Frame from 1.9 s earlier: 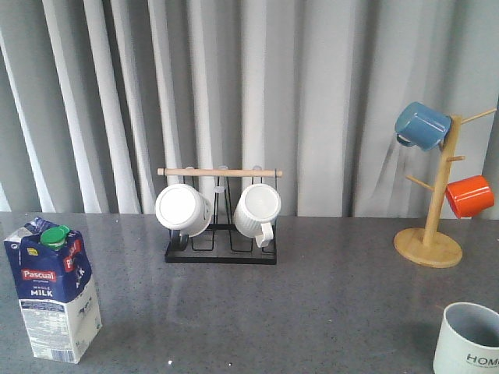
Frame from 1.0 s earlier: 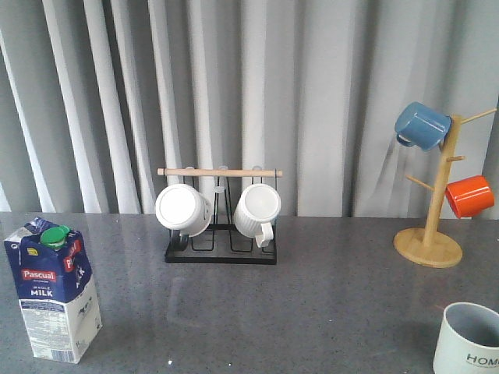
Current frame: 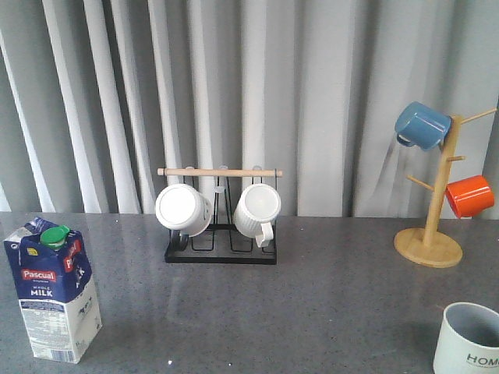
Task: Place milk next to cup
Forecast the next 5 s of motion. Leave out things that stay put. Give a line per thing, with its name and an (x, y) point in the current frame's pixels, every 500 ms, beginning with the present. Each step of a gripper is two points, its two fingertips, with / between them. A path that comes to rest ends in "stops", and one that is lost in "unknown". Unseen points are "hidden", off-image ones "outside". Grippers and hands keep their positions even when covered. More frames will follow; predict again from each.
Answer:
white HOME mug: (473, 347) (473, 347) (473, 347) (473, 347) (473, 347) (473, 347) (473, 347) (473, 347) (473, 346) (476, 342) (418, 315)
robot's right gripper: outside outside outside outside outside outside outside outside outside outside (455, 298)/(457, 298)

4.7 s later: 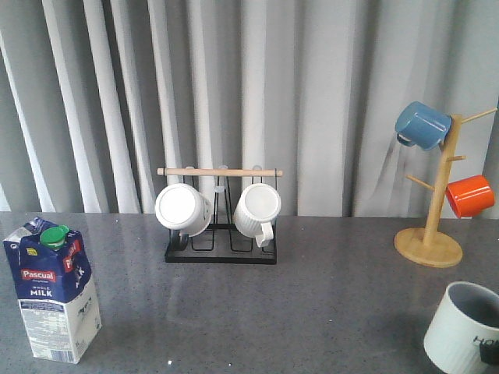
white HOME mug: (466, 330) (383, 304) (324, 340) (322, 347) (322, 351) (320, 351) (319, 348) stops
robot's right gripper: outside (408, 307)/(410, 306) (356, 352)/(359, 352) (357, 359)/(360, 359) (351, 360)/(363, 358) (348, 366)/(365, 365) (351, 348)/(368, 347) outside outside outside outside

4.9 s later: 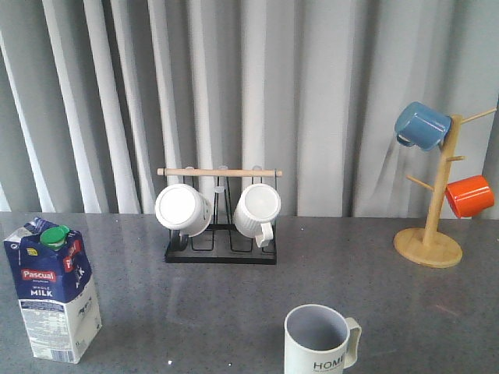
robot's left gripper: outside outside outside outside outside outside outside outside/(0, 167) outside/(24, 181) (1, 210)/(45, 212) (6, 224)/(48, 228)

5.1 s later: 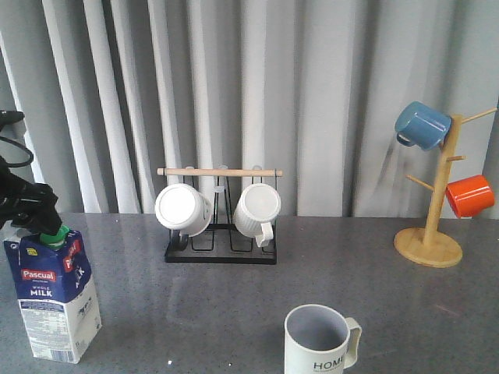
blue and white milk carton: (53, 290) (54, 290) (57, 291) (58, 274) (116, 223) (157, 238) (191, 273) (224, 308) (233, 311) stops
robot's left gripper: (8, 225)/(49, 229) (21, 232)/(60, 237) (34, 249)/(66, 251) (31, 244)/(62, 246) (68, 162)/(97, 158) (171, 215)/(199, 217) (204, 262)/(231, 265) (204, 262)/(232, 265) (200, 259)/(234, 263) (174, 195)/(211, 198) outside

